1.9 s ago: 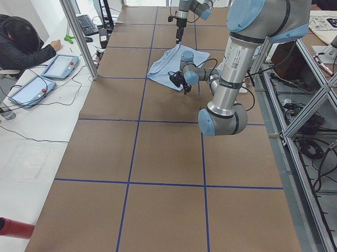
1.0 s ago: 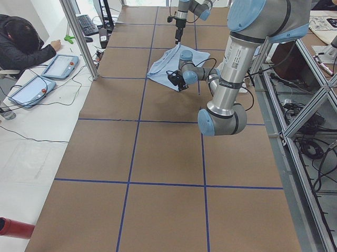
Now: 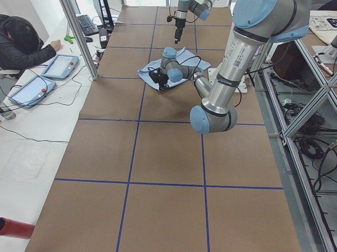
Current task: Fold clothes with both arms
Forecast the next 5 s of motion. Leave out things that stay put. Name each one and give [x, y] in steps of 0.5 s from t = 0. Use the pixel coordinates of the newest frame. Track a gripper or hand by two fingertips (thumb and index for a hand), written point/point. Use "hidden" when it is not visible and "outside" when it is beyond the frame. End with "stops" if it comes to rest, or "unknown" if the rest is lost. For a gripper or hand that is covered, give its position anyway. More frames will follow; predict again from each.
light blue shirt: [173, 69] [163, 75] [159, 76] [155, 76] stops
robot's left gripper: [156, 90]/[156, 90] [133, 90]/[133, 90] [124, 84]/[124, 84] [121, 85]/[120, 84] [119, 87]/[120, 77] [130, 84]/[131, 73] [141, 82]/[141, 71] [144, 83]/[144, 72] [150, 82]/[150, 72] stops
robot's right gripper: [176, 44]/[179, 42] [176, 44]/[178, 42] [175, 44]/[177, 42] [174, 46]/[176, 43] [172, 49]/[174, 46] [171, 56]/[172, 50] [176, 65]/[174, 58] [179, 65]/[176, 58] [180, 65]/[178, 57] stops

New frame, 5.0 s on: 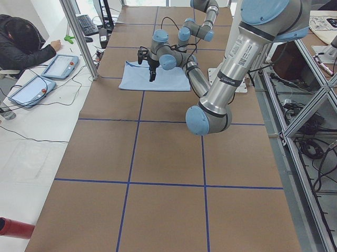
person's hand: [58, 42]/[61, 40] [45, 33]/[47, 31] [32, 24]/[34, 22] [22, 25]/[22, 22] [15, 26]/[13, 24] [16, 29]/[13, 26] stops
robot's left gripper: [151, 81]/[150, 71] [151, 81]/[151, 71] [151, 82]/[150, 71] [151, 82]/[151, 71] [151, 82]/[151, 71] [154, 82]/[153, 72] [170, 84]/[165, 74] [189, 90]/[182, 82] [192, 92]/[186, 86] [190, 91]/[187, 87] [189, 89]/[188, 88]
robot's right gripper: [181, 67]/[179, 59] [180, 65]/[178, 57] [179, 64]/[177, 56] [176, 61]/[174, 53] [173, 59]/[171, 50] [171, 59]/[169, 51] [174, 56]/[172, 49] [174, 55]/[173, 49] stops

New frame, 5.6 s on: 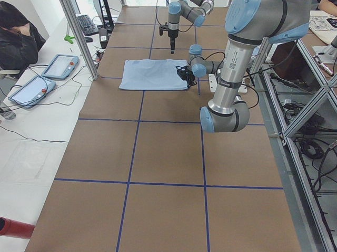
robot's left gripper: [189, 87]/[188, 87] [189, 86]/[188, 86] [189, 86]/[188, 86] [188, 86]/[188, 85] [188, 85]/[188, 85] [188, 85]/[188, 85] [188, 85]/[188, 85] [188, 85]/[188, 85] [188, 85]/[188, 85] [188, 85]/[188, 85] [191, 80]/[191, 80]
robot's right gripper: [173, 54]/[172, 48] [177, 59]/[179, 52] [183, 64]/[187, 58] [183, 68]/[188, 62] [183, 68]/[188, 62] [183, 68]/[188, 63] [183, 68]/[188, 63] [184, 68]/[187, 64] [184, 67]/[185, 65] [184, 66]/[184, 66] [187, 65]/[187, 64]

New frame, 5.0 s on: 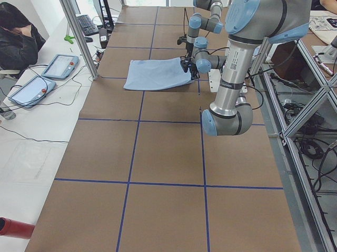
light blue shirt: [158, 74] [166, 76] [172, 78] [170, 78] [167, 78] [163, 78] [160, 77] [157, 77] stops
person's hand: [17, 30]/[14, 28] [17, 30]/[14, 29] [17, 30]/[14, 29] [18, 31]/[15, 29] [19, 31]/[16, 30] [20, 31]/[16, 30] [20, 31]/[17, 30] [20, 32]/[17, 30] [22, 32]/[18, 30] [23, 32]/[20, 30] [24, 33]/[21, 31]
robot's left gripper: [192, 80]/[192, 80] [207, 76]/[207, 76] [202, 75]/[202, 75] [180, 77]/[180, 77] [173, 81]/[173, 81] [162, 82]/[162, 82] [143, 91]/[141, 88] [141, 92]/[137, 82] [142, 90]/[139, 80] stops
robot's right gripper: [188, 64]/[188, 64] [200, 61]/[200, 61] [192, 62]/[193, 61] [178, 63]/[178, 63] [170, 63]/[170, 62] [159, 63]/[159, 63] [142, 63]/[144, 61] [137, 59]/[143, 55] [147, 64]/[152, 57] [154, 68]/[157, 60] [154, 66]/[156, 57]

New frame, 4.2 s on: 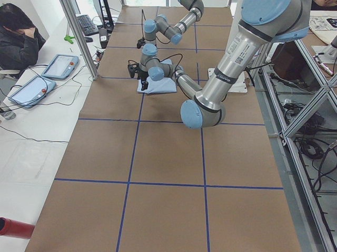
person's hand: [22, 32]/[19, 30] [23, 33]/[20, 30] [24, 33]/[22, 31] [25, 33]/[23, 31] [26, 33]/[24, 31] [26, 34]/[24, 32] [26, 35]/[24, 32] [25, 36]/[24, 33] [24, 36]/[23, 33] [19, 36]/[19, 33] [15, 37]/[16, 33]
robot's left gripper: [142, 90]/[139, 80] [143, 89]/[140, 79] [143, 89]/[140, 79] [143, 89]/[140, 78] [143, 87]/[141, 77] [139, 99]/[138, 87] [123, 122]/[128, 109] [114, 156]/[125, 141] [129, 181]/[139, 164] [134, 185]/[142, 167] [137, 186]/[143, 168]
robot's right gripper: [151, 67]/[155, 59] [154, 67]/[156, 59] [153, 65]/[155, 57] [149, 62]/[151, 54] [140, 55]/[141, 47] [135, 36]/[135, 29] [143, 14]/[142, 9] [156, 4]/[156, 1] [166, 4]/[166, 1] [167, 5]/[167, 2] [166, 7]/[167, 3]

